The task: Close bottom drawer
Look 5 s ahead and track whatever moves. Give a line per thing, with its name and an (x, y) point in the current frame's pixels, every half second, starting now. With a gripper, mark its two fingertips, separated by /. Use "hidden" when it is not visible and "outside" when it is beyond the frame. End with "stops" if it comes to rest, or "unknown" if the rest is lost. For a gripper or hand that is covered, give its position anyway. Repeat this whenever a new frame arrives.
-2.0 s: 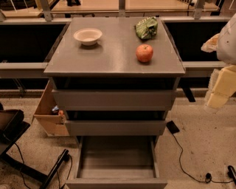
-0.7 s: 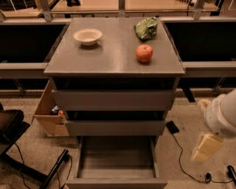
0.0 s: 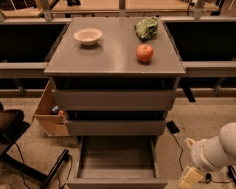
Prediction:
grey bottom drawer: (117, 162) (117, 162) (117, 162) (117, 162) (117, 162) (117, 162) (117, 162) (117, 162) (117, 161) (117, 159) (117, 155)
white gripper with yellow fingers: (185, 140)/(182, 187) (183, 144)/(179, 188) (176, 156)/(171, 188) (167, 169)/(163, 183) (160, 175)/(159, 179) (157, 178)/(157, 182) (151, 188)/(150, 188) (146, 188)/(146, 188) (140, 187)/(140, 188) (136, 184)/(135, 186) (134, 178)/(133, 180)

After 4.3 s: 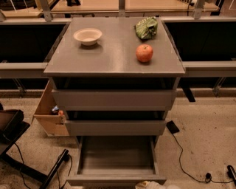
grey bottom drawer: (117, 160) (117, 157) (117, 153) (117, 149) (117, 144) (116, 143) (116, 142) (116, 142) (116, 141) stops
white gripper with yellow fingers: (136, 186)/(136, 188) (134, 180)/(134, 182) (133, 174)/(132, 176) (131, 167)/(130, 170) (130, 158)/(130, 160) (131, 154)/(131, 156) (132, 152)/(131, 154) (131, 152)/(131, 154) (133, 148)/(131, 161) (135, 144)/(130, 169) (134, 145)/(130, 164)

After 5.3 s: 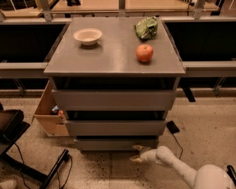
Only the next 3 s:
white gripper with yellow fingers: (133, 147)/(129, 159) (136, 150)/(135, 155) (136, 143)/(135, 146) (135, 136)/(134, 139) (134, 138)/(133, 141) (141, 150)/(140, 153) (150, 162)/(150, 166)

